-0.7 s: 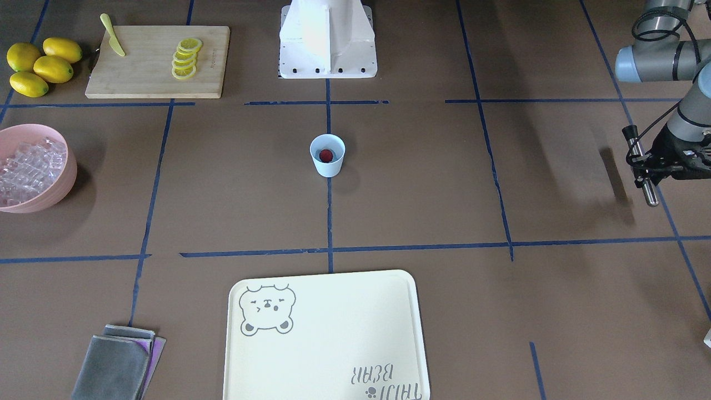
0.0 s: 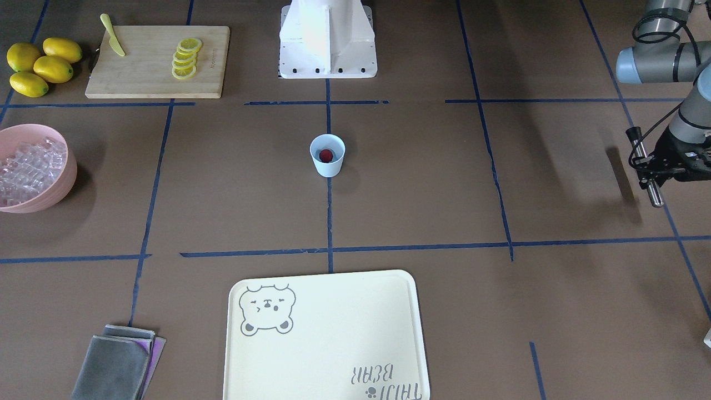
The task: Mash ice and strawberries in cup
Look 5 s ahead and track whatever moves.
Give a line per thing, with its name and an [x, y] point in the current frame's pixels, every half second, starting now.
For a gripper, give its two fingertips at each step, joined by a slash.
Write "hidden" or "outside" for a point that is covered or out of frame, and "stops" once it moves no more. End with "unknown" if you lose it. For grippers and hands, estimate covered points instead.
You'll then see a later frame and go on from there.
robot's left gripper: [655, 186]/[643, 187] [660, 185]/[639, 187] [662, 185]/[631, 186] [669, 181]/[628, 180] [709, 166]/[664, 163] outside/[709, 138] outside outside stops

